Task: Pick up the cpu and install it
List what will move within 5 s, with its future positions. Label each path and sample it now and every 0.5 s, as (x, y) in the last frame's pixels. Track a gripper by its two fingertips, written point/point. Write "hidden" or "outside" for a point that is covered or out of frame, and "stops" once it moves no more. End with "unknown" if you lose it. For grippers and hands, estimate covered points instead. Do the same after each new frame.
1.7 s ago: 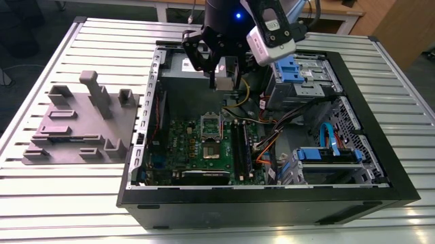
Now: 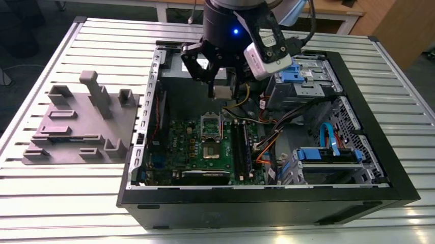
square silver CPU: (223, 92) (222, 97) (221, 101) (221, 105) (220, 108) (220, 109) (220, 110) (220, 111) (220, 113) (220, 115) (219, 118)
gripper: (234, 95)/(214, 95) (233, 100)/(213, 100) (233, 105)/(213, 105) (233, 109)/(213, 109) (232, 111)/(212, 111) (232, 112)/(212, 112) (232, 113)/(212, 113) (232, 114)/(212, 114) (232, 116)/(212, 115) (231, 118)/(212, 118) (231, 121)/(212, 121)

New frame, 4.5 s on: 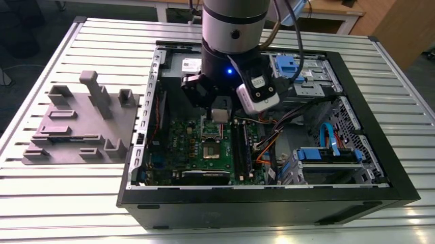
square silver CPU: (220, 115) (219, 118) (219, 120) (219, 120) (219, 121) (218, 122) (218, 124) (217, 129) (217, 132) (217, 135) (217, 138)
gripper: (231, 118)/(212, 118) (231, 121)/(212, 121) (230, 123)/(212, 123) (230, 123)/(212, 123) (230, 123)/(212, 123) (230, 124)/(212, 123) (230, 126)/(211, 126) (229, 132)/(211, 131) (229, 134)/(211, 135) (228, 137)/(211, 138) (228, 141)/(210, 141)

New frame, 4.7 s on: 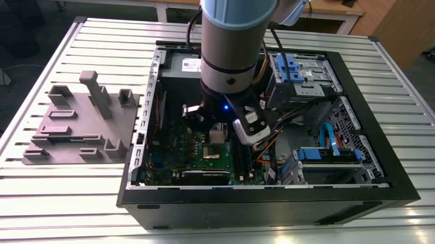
square silver CPU: (217, 137) (216, 139) (215, 142) (214, 144) (214, 145) (213, 146) (212, 148) stops
gripper: (228, 139)/(211, 139) (228, 142)/(210, 142) (226, 144)/(209, 145) (225, 146)/(208, 147) (225, 147)/(208, 148) (224, 148)/(207, 149) (223, 150)/(206, 151) stops

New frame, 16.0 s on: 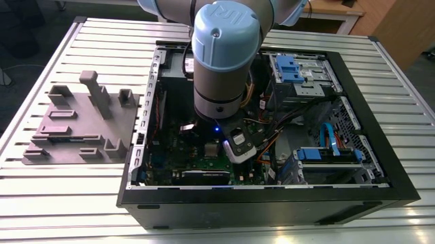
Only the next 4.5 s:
gripper: (221, 153)/(206, 153) (221, 153)/(206, 153) (223, 152)/(205, 153) (223, 151)/(205, 151) (221, 150)/(206, 150) (215, 150)/(211, 150) stops

